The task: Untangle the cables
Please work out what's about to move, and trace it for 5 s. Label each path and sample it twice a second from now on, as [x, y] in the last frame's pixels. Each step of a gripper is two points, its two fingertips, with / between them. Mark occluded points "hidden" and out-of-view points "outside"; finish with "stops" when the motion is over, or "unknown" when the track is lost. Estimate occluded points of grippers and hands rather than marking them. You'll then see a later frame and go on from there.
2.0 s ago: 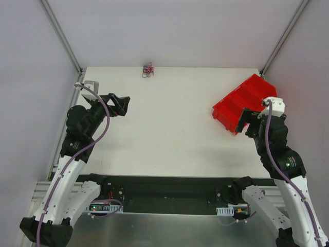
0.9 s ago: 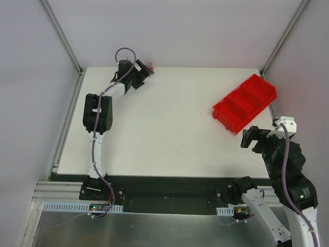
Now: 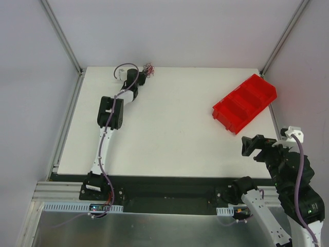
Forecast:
purple cable: [148, 70] [151, 103] [168, 148] [166, 147] [164, 147] [163, 137] [167, 134] [171, 138] [166, 136] [163, 136] [156, 138]
black cable: [147, 71] [151, 102] [168, 148] [165, 146] [163, 147] [159, 136] [148, 130] [125, 129] [121, 128] [134, 137] [137, 140]
red cable: [149, 70] [153, 103] [169, 150] [166, 148] [164, 149] [158, 139] [147, 135] [125, 138] [120, 135] [121, 142] [123, 141]
red cable: [150, 69] [153, 103] [170, 149] [168, 148] [167, 149] [168, 138] [185, 135] [206, 137] [207, 133] [179, 132] [175, 132]
thin white cable: [148, 69] [152, 102] [169, 148] [167, 147] [165, 147] [162, 137] [155, 136] [130, 137] [127, 135] [134, 138] [136, 140]
robot's left gripper: [146, 74]/[146, 72] [148, 100]/[149, 99] [164, 143]/[170, 141] [154, 149]/[160, 148] [158, 143]/[162, 143] [152, 136]/[153, 136] [131, 124]/[132, 124] [107, 124]/[108, 123] [102, 121]/[103, 121] [105, 128]/[125, 124] [151, 128]/[160, 129]
robot's right gripper: [244, 136]/[265, 139] [217, 133]/[236, 134] [190, 149]/[206, 147] [177, 150]/[188, 148] [169, 146]/[176, 145] [184, 141]/[184, 141] [220, 135]/[220, 135] [239, 137]/[239, 137] [236, 129]/[236, 129] [200, 133]/[212, 131] [177, 139]/[184, 138]

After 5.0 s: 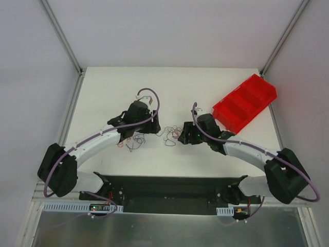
purple cable: [156, 138] [154, 137] [155, 137] [157, 138] [169, 124] [186, 100] [210, 81] [255, 91] [232, 112] [209, 133] [201, 140]
black cable: [137, 139] [137, 140] [137, 140] [137, 140] [138, 140] [139, 138] [136, 138] [130, 138] stops
red cable: [123, 141] hidden hidden [118, 142] [118, 141] [118, 141] [116, 141] [112, 144] stops
red cable: [175, 132] [171, 133] [172, 132] [179, 137] [172, 135] [158, 129] [151, 129] [142, 130] stops
robot's left gripper: [149, 127]/[159, 128] [144, 132]/[153, 132] [142, 133]/[155, 133] [164, 130]/[176, 132] [168, 137]/[172, 137] [148, 133]/[151, 132] [133, 131]/[139, 129] [124, 130]/[135, 125] [131, 111]/[143, 108] [141, 93]/[151, 93] [140, 105]/[151, 104]
robot's right gripper: [178, 139]/[186, 138] [163, 142]/[170, 143] [168, 140]/[168, 140] [187, 136]/[187, 136] [200, 101]/[200, 101] [228, 52]/[228, 52] [251, 16]/[251, 16] [262, 23]/[262, 23] [232, 72]/[232, 72] [203, 117]/[203, 117] [193, 137]/[193, 137]

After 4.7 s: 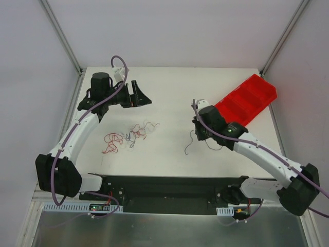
purple cable: [201, 139] [200, 140] [200, 141] [201, 140] [204, 136] [207, 133] [204, 128] [197, 131] [195, 133] stops
robot's right gripper: [197, 132]/[197, 132] [189, 135]/[189, 135] [186, 137]/[195, 135] [186, 142]/[195, 141] [191, 143]/[191, 143] [203, 120]/[203, 120] [209, 99]/[209, 99] [183, 119]/[183, 119] [179, 127]/[190, 123] [178, 132]/[186, 126] [183, 136]/[190, 129]

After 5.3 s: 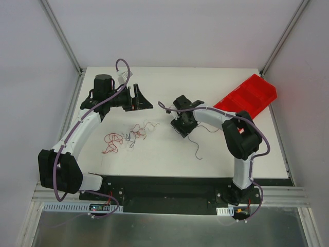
purple cable: [194, 134] [194, 135] [194, 135] [194, 135] [191, 131] [198, 122] [211, 121] [209, 132] [207, 137] [207, 140] [206, 142]
robot's right gripper: [184, 137]/[189, 132] [182, 131]/[196, 128] [187, 134]/[197, 136] [187, 136]/[192, 137] [190, 137]/[190, 137] [204, 108]/[204, 108] [221, 110]/[221, 110] [225, 111]/[225, 111] [204, 135]/[204, 135] [206, 142]/[207, 142] [203, 146]/[207, 146]

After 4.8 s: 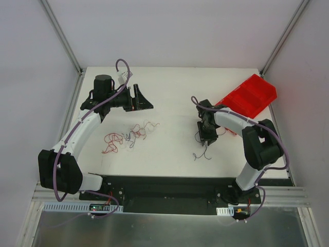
purple cable: [207, 141] [205, 143] [207, 132] [220, 126] [231, 119] [237, 112] [234, 112] [232, 115] [230, 116] [230, 116] hidden
robot's right gripper: [203, 145]/[208, 144] [204, 147]/[204, 147] [211, 131]/[211, 131] [227, 122]/[227, 122] [233, 113]/[233, 113] [238, 108]/[238, 108] [241, 102]/[241, 102] [233, 112]/[233, 112] [229, 115]/[229, 115] [227, 110]/[229, 109] [221, 106]/[232, 104]

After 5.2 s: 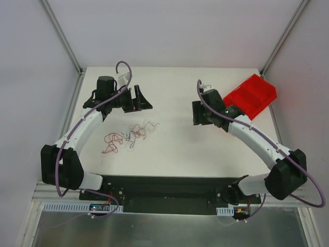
black cable: [130, 138] [130, 138] [130, 138] [130, 139] [131, 139] [137, 134] [155, 121] [170, 115] [178, 115] [185, 114] [191, 102]
thin white cable: [133, 139] [133, 139] [133, 139] [133, 140] [133, 140] [138, 140] [158, 137] [174, 136] [181, 137] [188, 137] [186, 129]
robot's left gripper: [142, 108]/[152, 106] [142, 116]/[152, 112] [127, 116]/[137, 109] [115, 133]/[125, 125] [114, 135]/[124, 127] [134, 136]/[143, 127] [138, 136]/[146, 126] [160, 126]/[169, 135] [163, 121]/[175, 130] [183, 133]/[187, 137] [179, 136]/[179, 136]
robot's right gripper: [195, 120]/[206, 118] [157, 123]/[164, 125] [137, 140]/[145, 139] [127, 137]/[133, 134] [132, 143]/[132, 143] [135, 133]/[135, 133] [156, 103]/[156, 103] [172, 100]/[172, 100] [182, 99]/[182, 99] [188, 98]/[188, 98] [196, 86]/[196, 86]

